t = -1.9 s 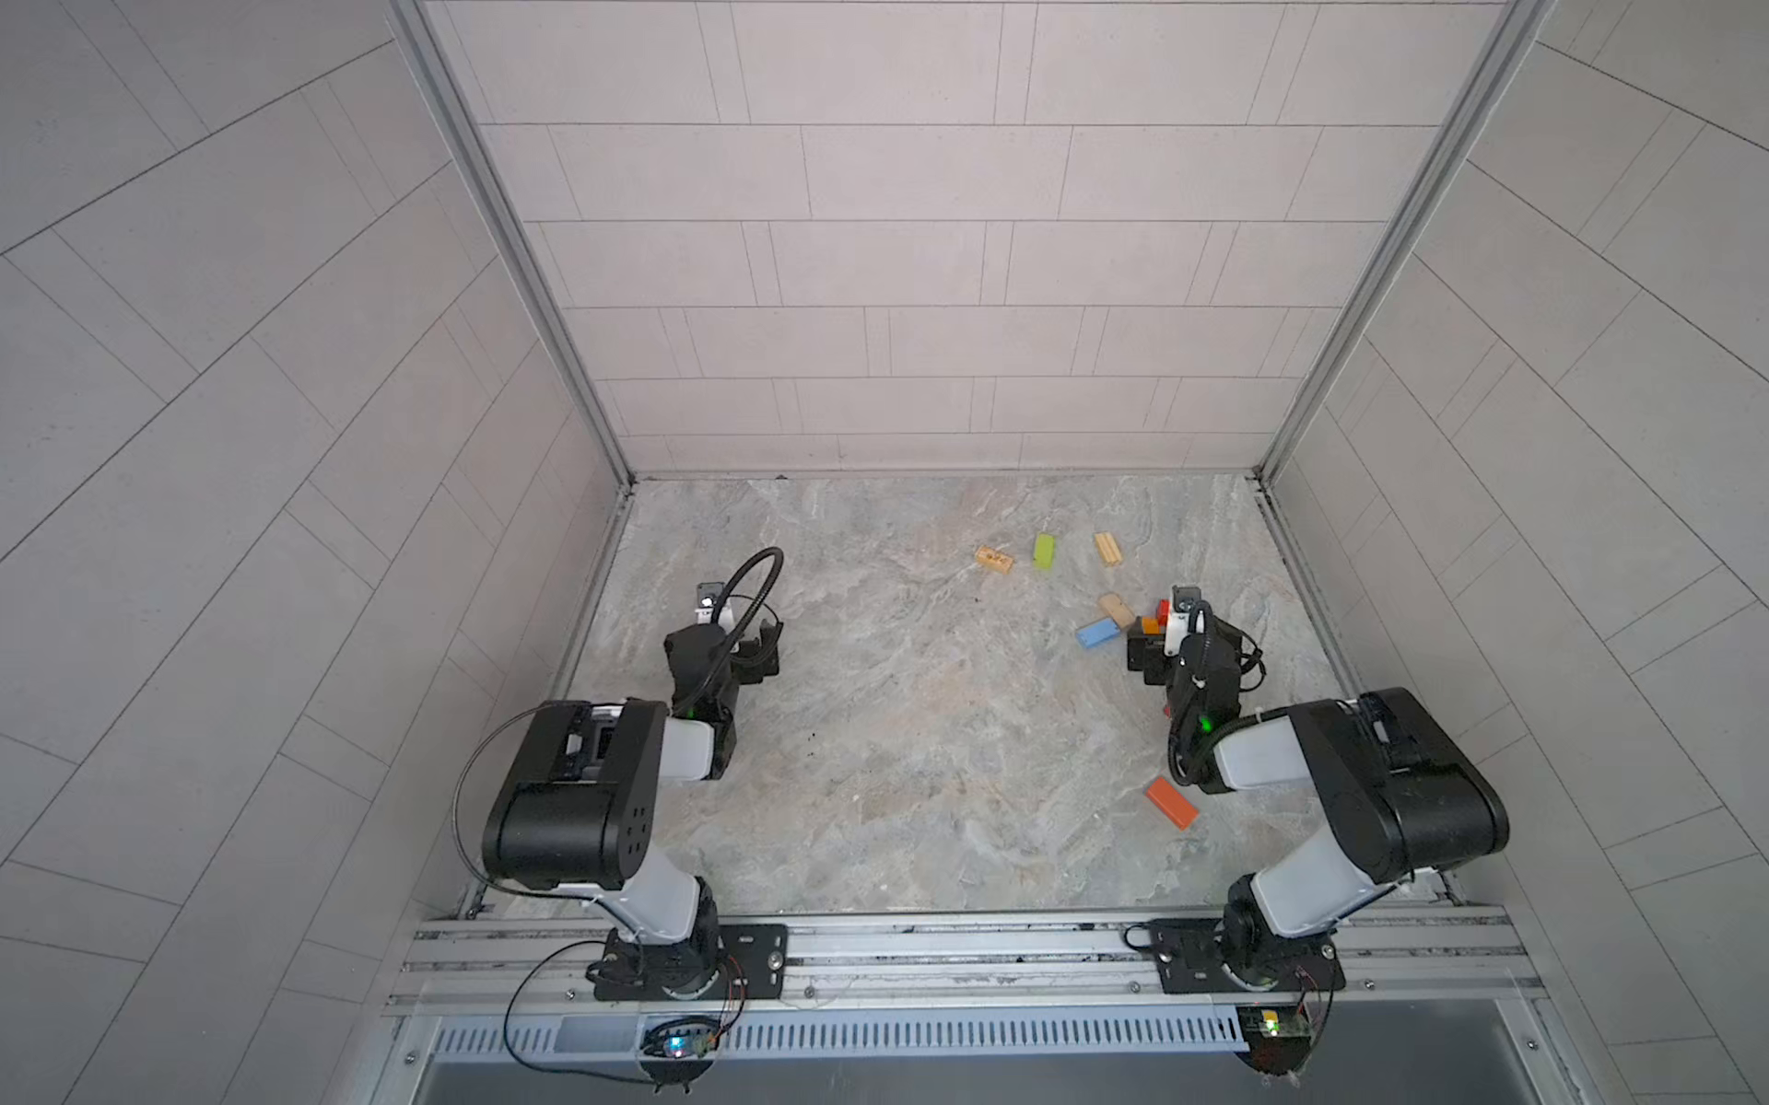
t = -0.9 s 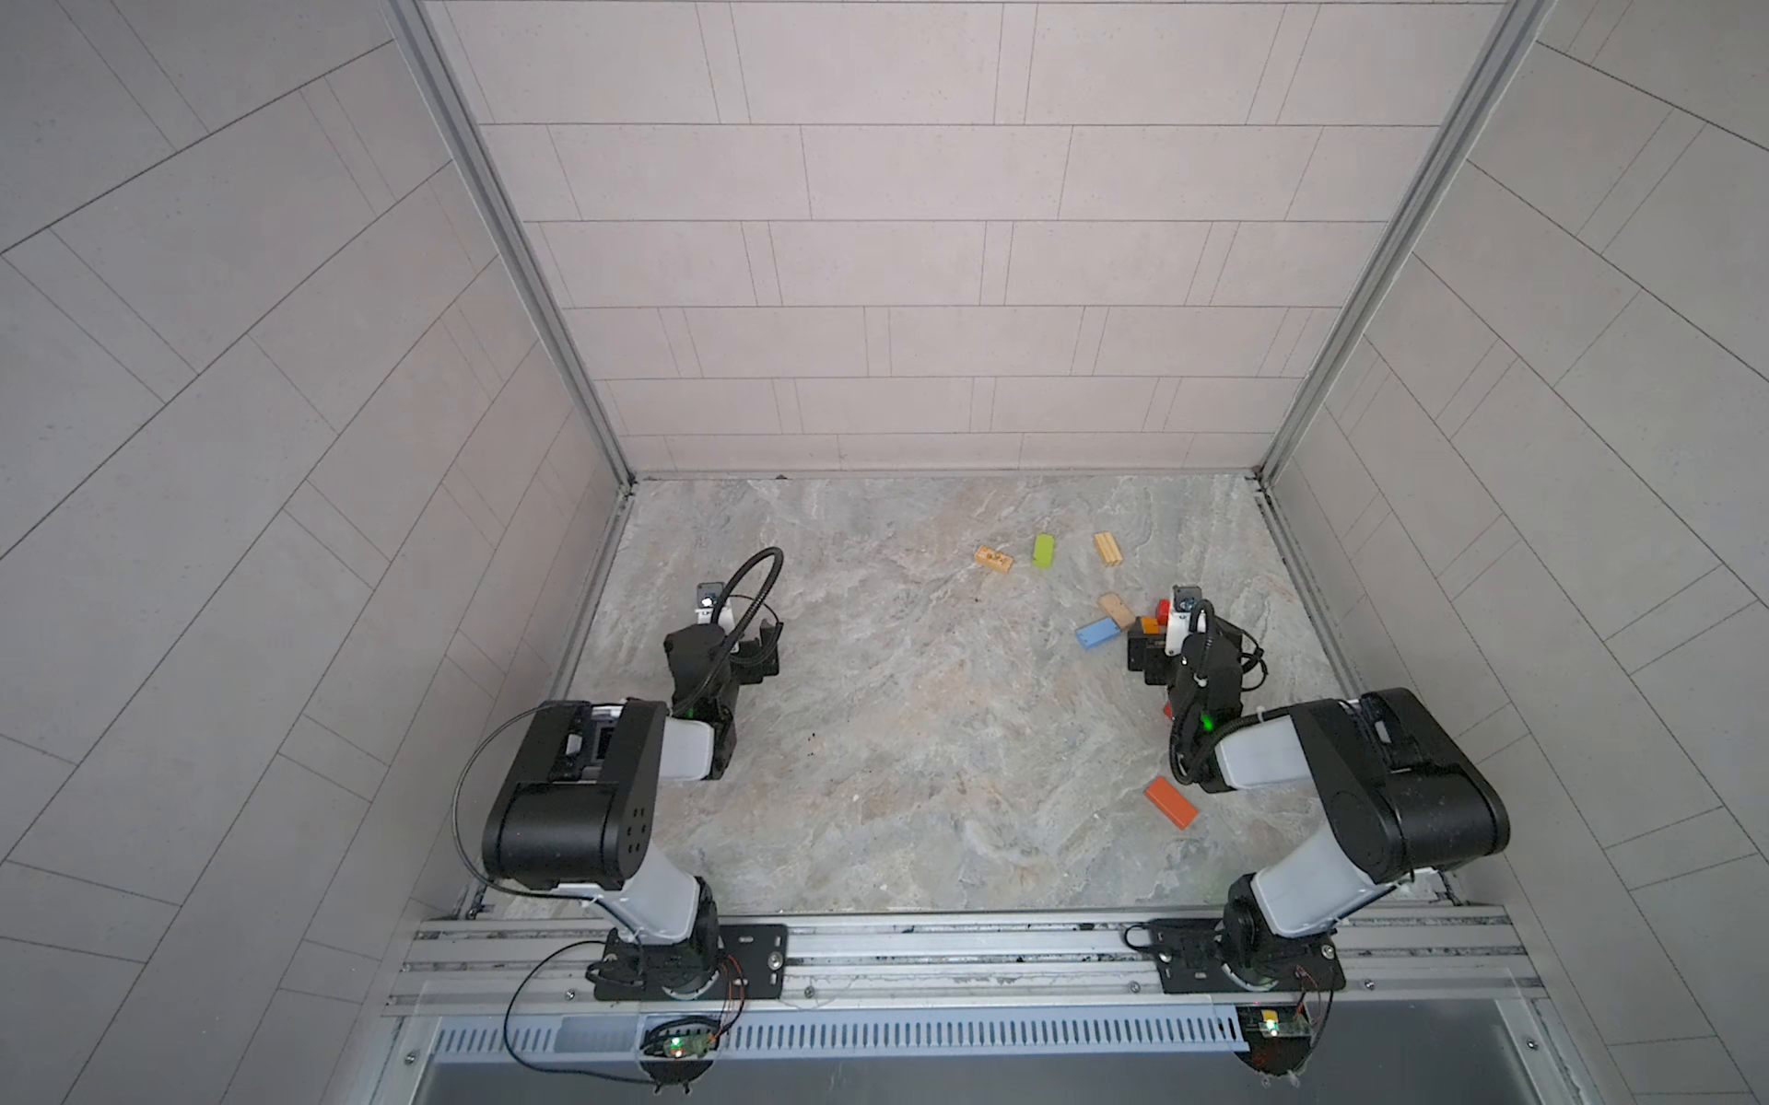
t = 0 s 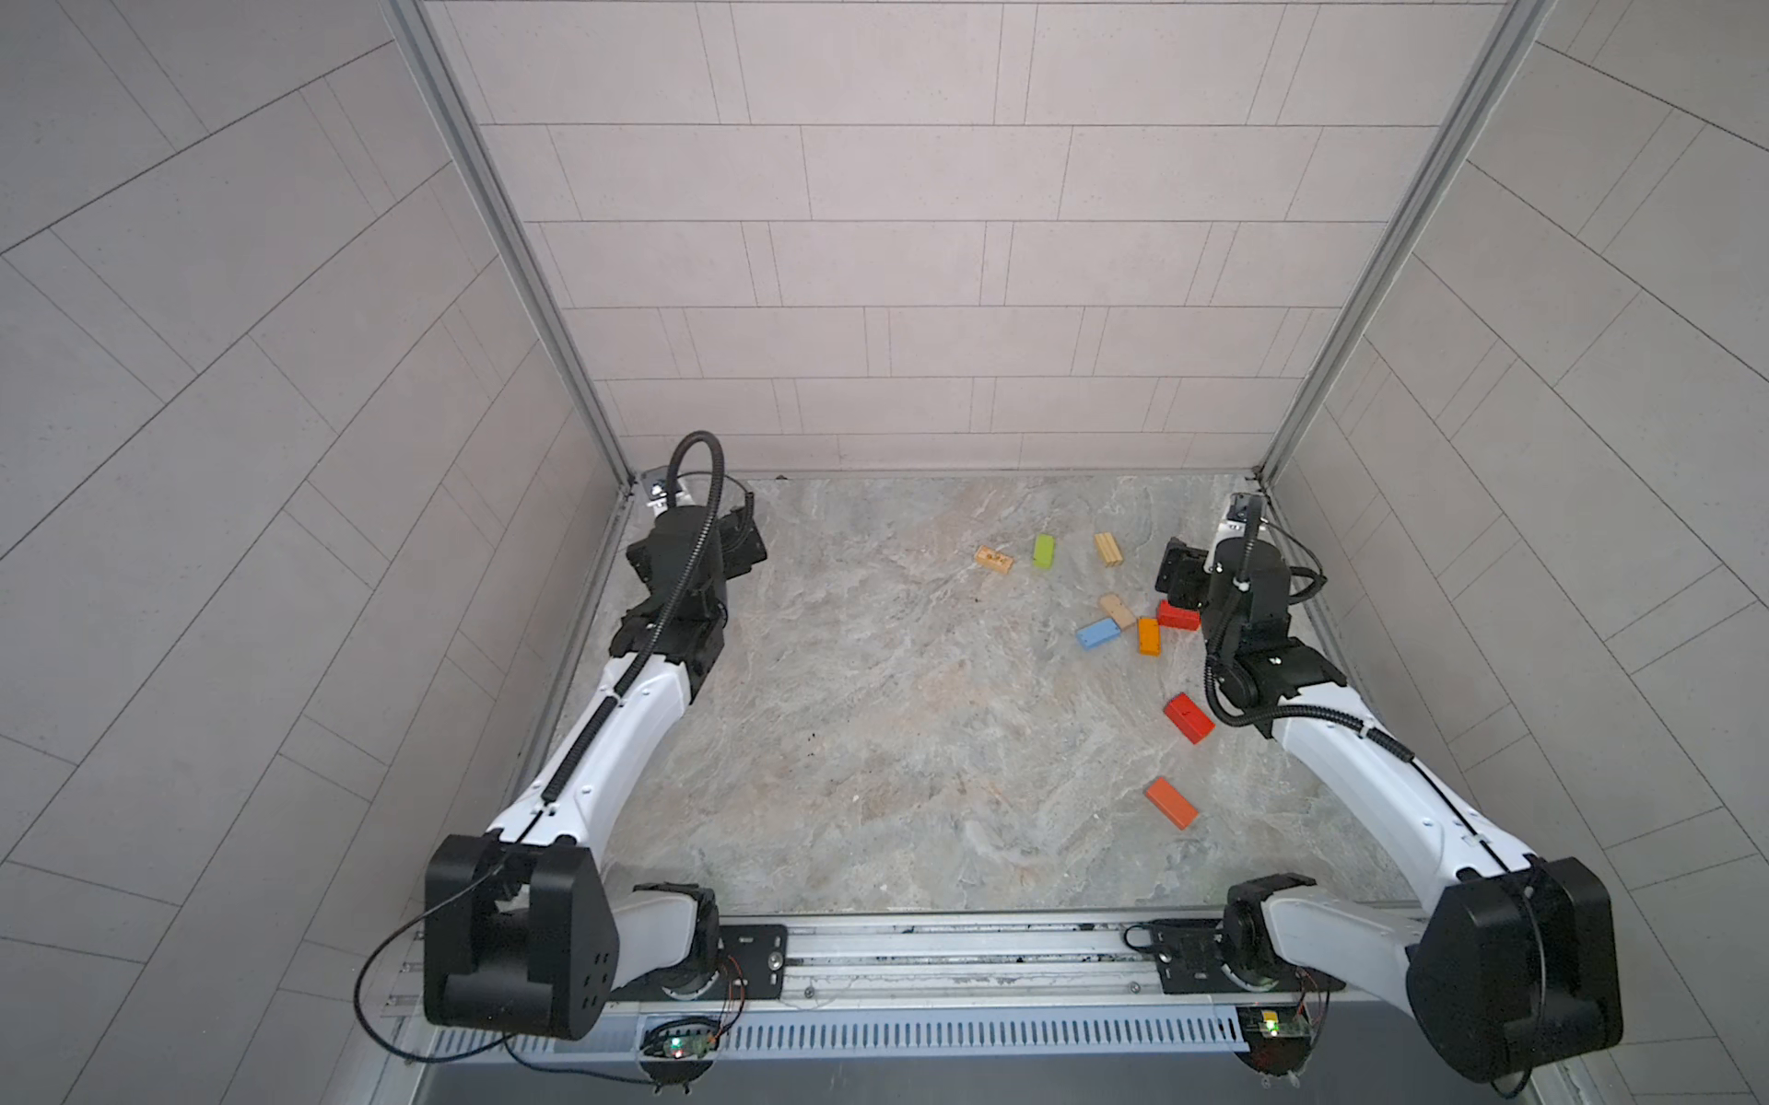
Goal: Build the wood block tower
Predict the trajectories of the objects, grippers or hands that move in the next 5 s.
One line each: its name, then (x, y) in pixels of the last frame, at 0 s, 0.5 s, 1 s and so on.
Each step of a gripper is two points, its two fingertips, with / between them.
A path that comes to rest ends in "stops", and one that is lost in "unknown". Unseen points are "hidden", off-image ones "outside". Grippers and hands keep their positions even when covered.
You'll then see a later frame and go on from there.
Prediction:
blue block: (1097, 633) (1097, 633) (1097, 633) (1096, 633) (1090, 632) (1072, 629) (1044, 623) (1016, 620) (1000, 625) stops
left gripper: (638, 555)/(752, 519) (785, 646)/(868, 646) (773, 664)/(870, 669) (766, 675)/(871, 685) (767, 678)/(872, 689) (806, 685)/(887, 685) (899, 691)/(937, 670) (969, 666)/(994, 645) (995, 645)/(1015, 630) (999, 634)/(1014, 623) (995, 629)/(1005, 621)
right gripper: (1164, 558)/(1258, 577) (1125, 613)/(1189, 624) (1094, 606)/(1152, 628) (1073, 604)/(1124, 632) (1071, 609)/(1107, 630) (1062, 608)/(1085, 618) (1034, 600)/(1053, 609) (1005, 592)/(1023, 606) (993, 596)/(1010, 609) stops

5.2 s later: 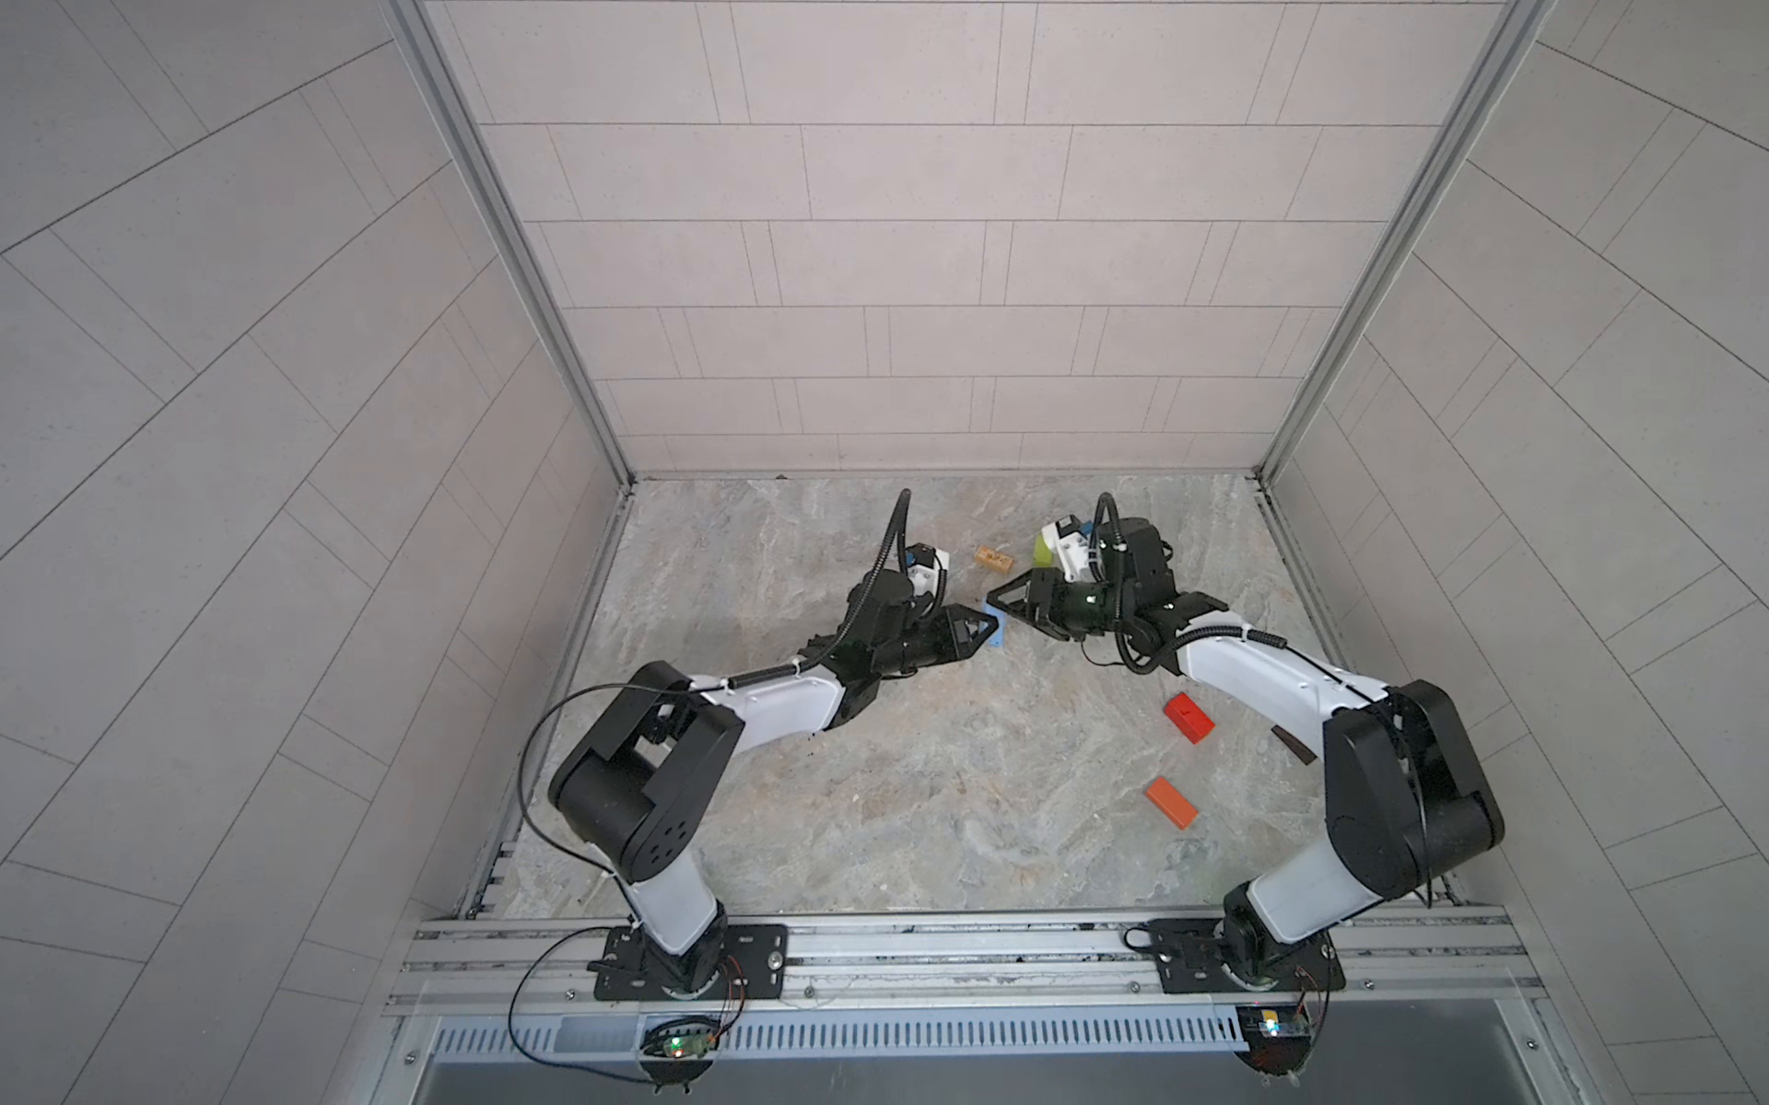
blue block: (995, 627) hidden hidden hidden hidden (884, 671) stops
left gripper: (992, 630)/(1001, 622) (901, 663)/(915, 663) (882, 669)/(895, 669) (878, 671)/(897, 671) (869, 666)/(911, 667) (854, 639)/(915, 641) (815, 669)/(871, 664) (808, 683)/(864, 680) (803, 696)/(861, 695) (815, 690)/(867, 687) (836, 678)/(878, 670)
right gripper: (987, 594)/(1025, 616) (1006, 616)/(1059, 644) (1031, 627)/(1075, 649) (1043, 627)/(1085, 649) (1053, 618)/(1094, 639) (1066, 554)/(1109, 570) (1038, 524)/(1090, 533) (1033, 531)/(1076, 539) (1029, 542)/(1062, 547) (1023, 547)/(1050, 553) (1015, 552)/(1040, 558)

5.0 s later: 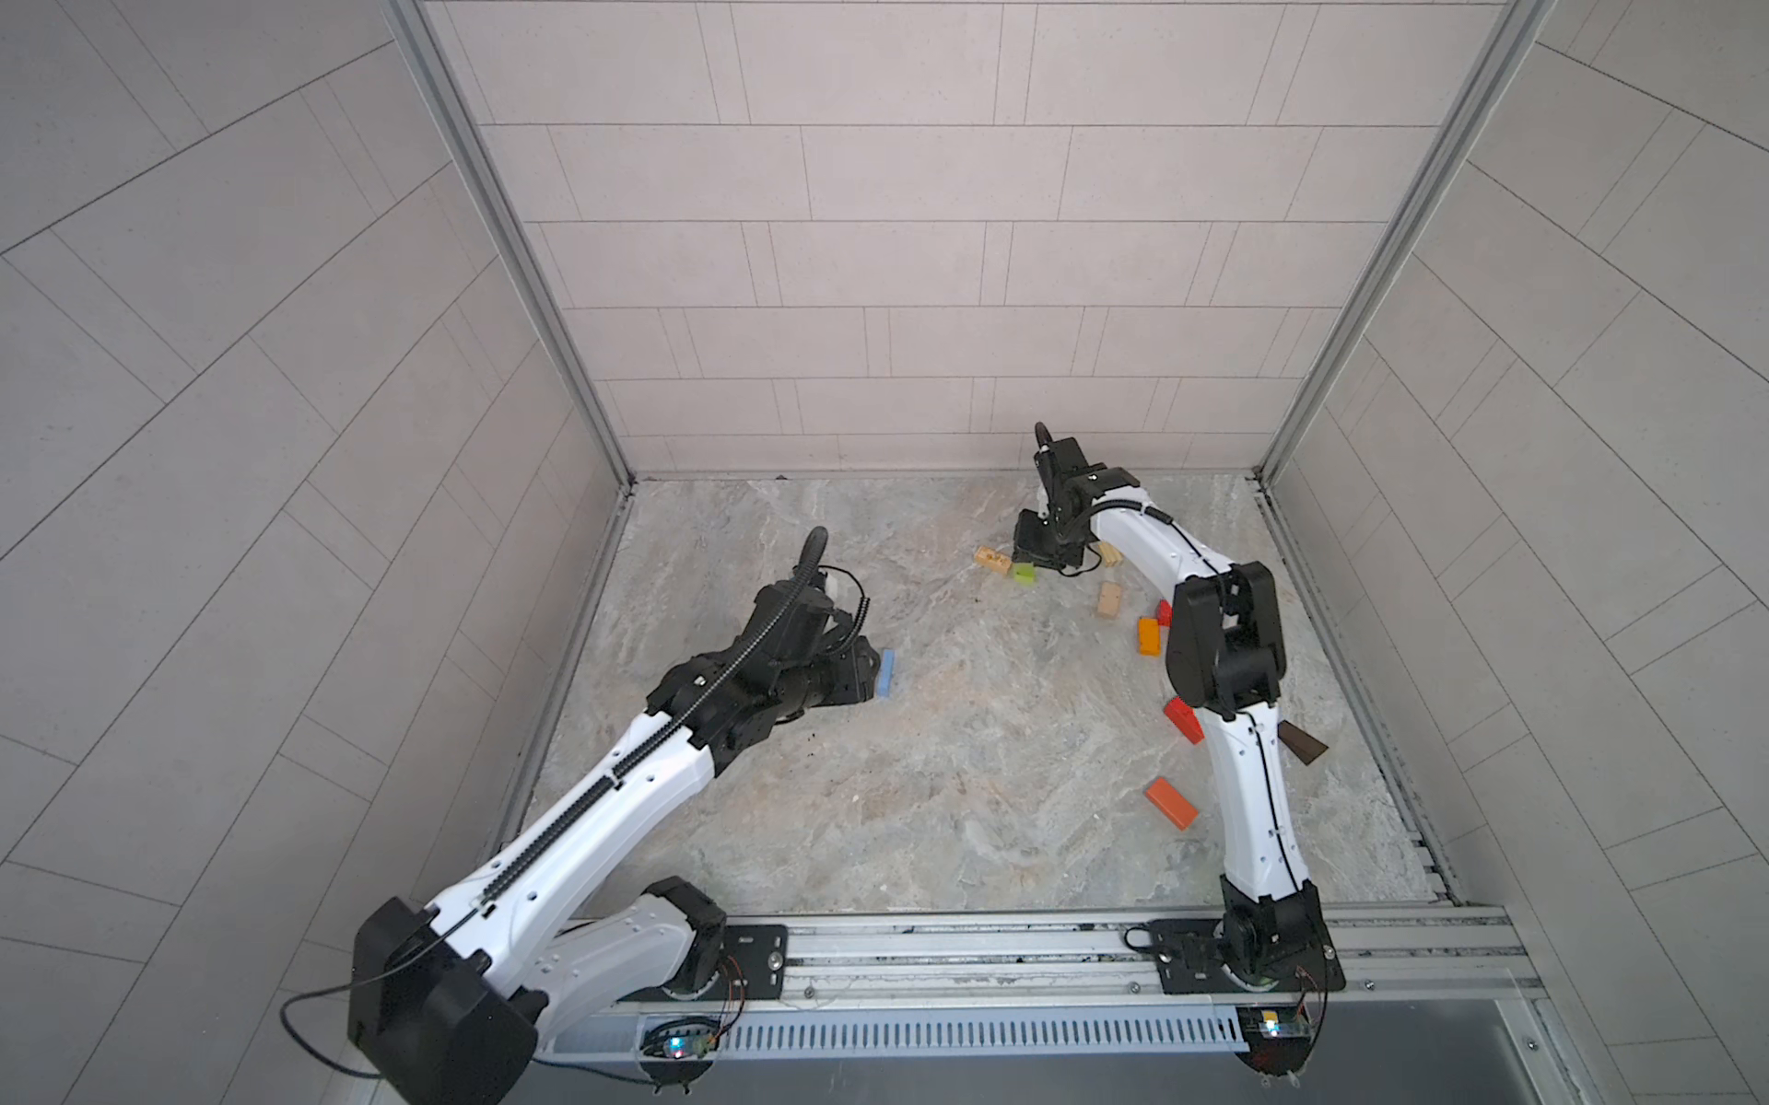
lime green block: (1025, 564) (1013, 591) (1000, 619) hidden hidden hidden hidden hidden hidden hidden hidden
left gripper: (837, 677)/(879, 669) (893, 665)/(926, 655) (948, 654)/(973, 641) (966, 650)/(987, 638) (958, 651)/(978, 643) (951, 652)/(968, 647) (933, 673)/(949, 673) (916, 690)/(933, 692) (911, 680)/(930, 683) (898, 679)/(931, 682) (880, 682)/(934, 687)
right gripper: (1014, 552)/(1039, 558) (1002, 577)/(1024, 585) (989, 601)/(1009, 611) (982, 608)/(1006, 622) (978, 605)/(1011, 623) (974, 601)/(1015, 624) (981, 611)/(1025, 634) (991, 624)/(1036, 646) (996, 630)/(1040, 650) (1032, 618)/(1075, 637) (1089, 593)/(1130, 613)

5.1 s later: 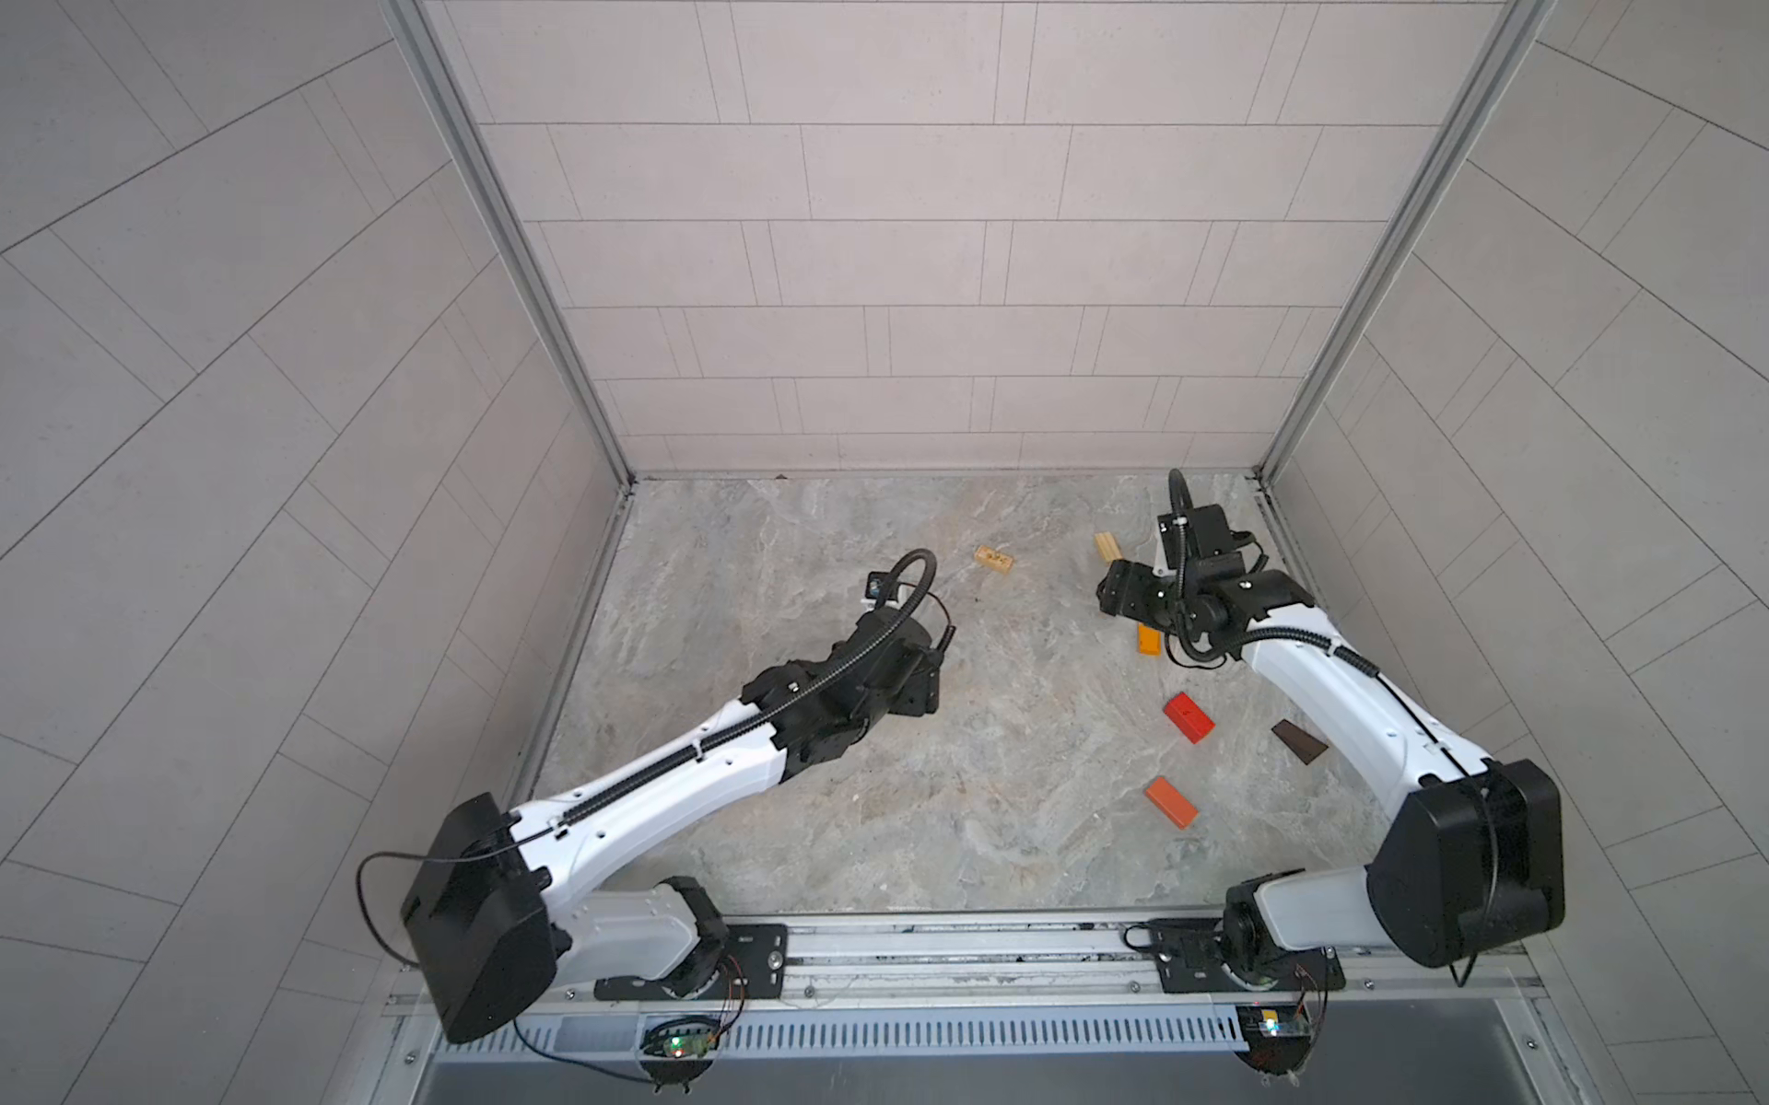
red block: hidden (1177, 613) (1176, 612) (1173, 609) (1160, 601) (1136, 583) (1029, 627) (959, 662) (941, 674) stops
left gripper: (876, 682)/(934, 688) (826, 742)/(886, 753) (826, 750)/(884, 761) (832, 751)/(890, 762) (817, 743)/(885, 754) (771, 721)/(865, 732) (761, 711)/(845, 721) (766, 711)/(836, 719) (766, 713)/(833, 719) (777, 707)/(824, 710) (815, 691)/(847, 690)
right gripper: (1100, 588)/(1142, 608) (1140, 595)/(1202, 633) (1137, 590)/(1203, 640) (1144, 583)/(1191, 620) (1143, 583)/(1173, 601) (1119, 569)/(1147, 577) (1014, 617)/(1042, 622) (945, 654)/(973, 657) (925, 665)/(959, 669) (928, 659)/(967, 665) (947, 644)/(986, 650)

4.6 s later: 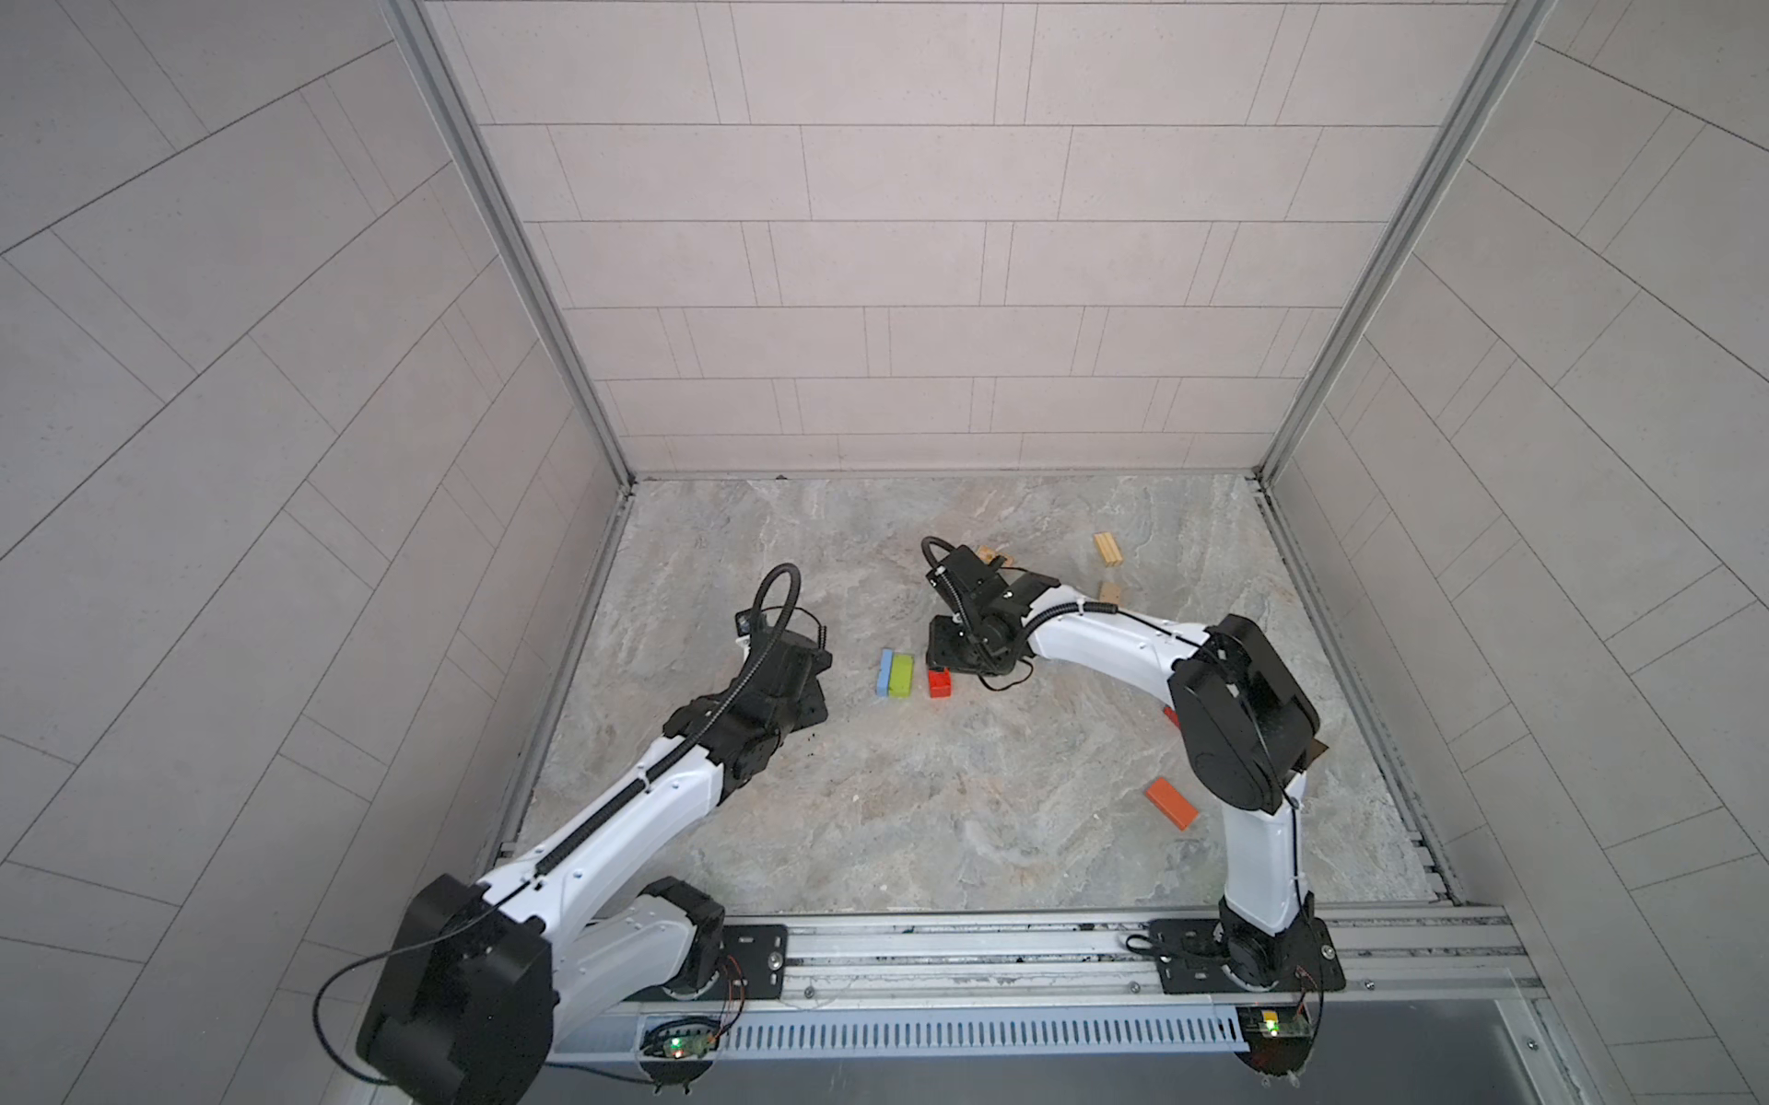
blue block: (884, 671) (884, 671) (884, 671) (884, 671) (888, 671) (905, 671) (918, 672) stops
left gripper: (782, 704)/(821, 707) (824, 688)/(854, 685) (865, 666)/(895, 663) (871, 670)/(895, 669) (878, 668)/(897, 668) (897, 666)/(913, 666) (910, 668)/(927, 668) (915, 671)/(936, 671) (908, 660)/(938, 660) (887, 664)/(917, 664) (884, 667)/(914, 667)
right gripper: (932, 657)/(970, 663) (951, 641)/(990, 646) (965, 644)/(1001, 646) (979, 648)/(1014, 652) (986, 649)/(1022, 655) (988, 653)/(1024, 658) stops

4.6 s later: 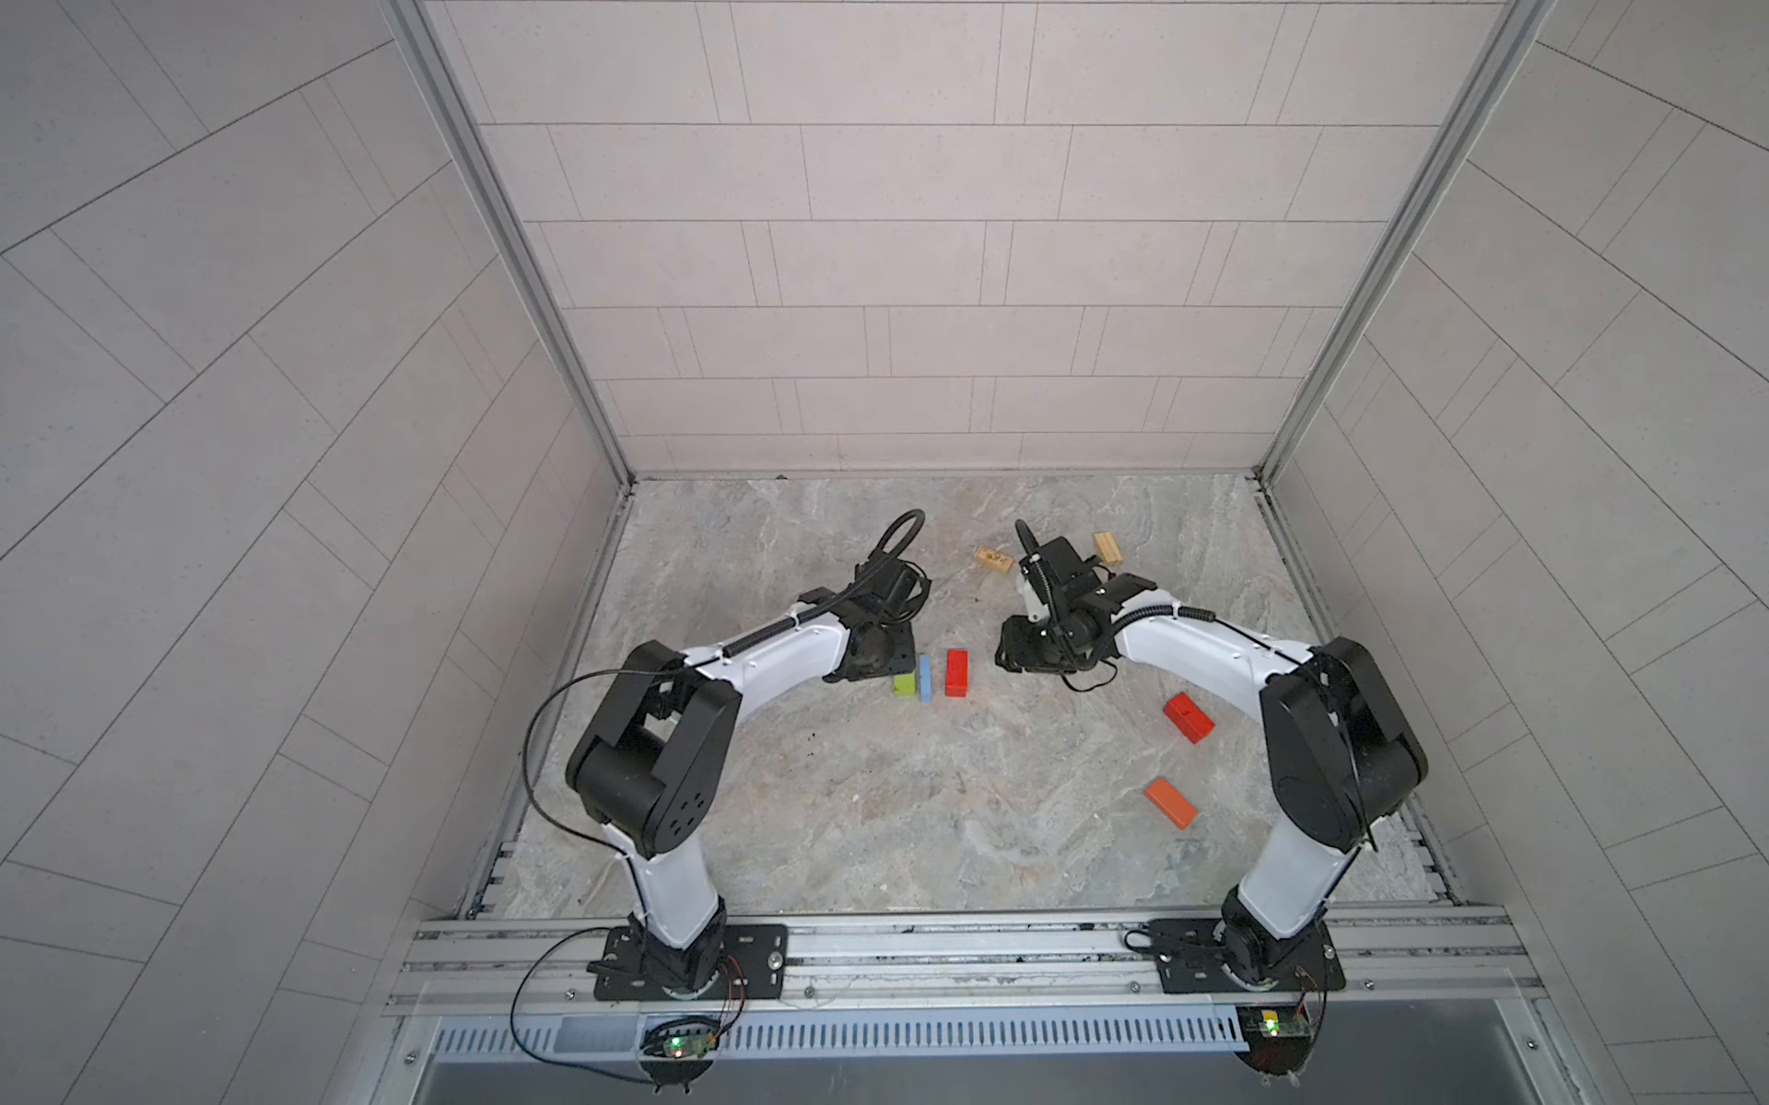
lime green block: (907, 674) (906, 674) (905, 674) (904, 674) (890, 655) (887, 649) (899, 647) (909, 646) (912, 646) (926, 644) hidden
left gripper: (882, 666)/(912, 666) (884, 667)/(914, 667) (887, 668)/(916, 668) (890, 669)/(918, 669) (878, 648)/(904, 644) (879, 641)/(900, 632) (893, 639)/(911, 627) (901, 638)/(920, 624) (893, 605)/(929, 619) (826, 646)/(854, 669) (807, 671)/(835, 702)
right gripper: (998, 657)/(1031, 660) (998, 657)/(1031, 660) (998, 657)/(1031, 660) (998, 657)/(1031, 660) (981, 649)/(1010, 655) (946, 641)/(974, 655) (923, 641)/(949, 655) (908, 641)/(931, 655) (907, 644)/(923, 652) (920, 649)/(940, 657) (860, 680)/(884, 682)

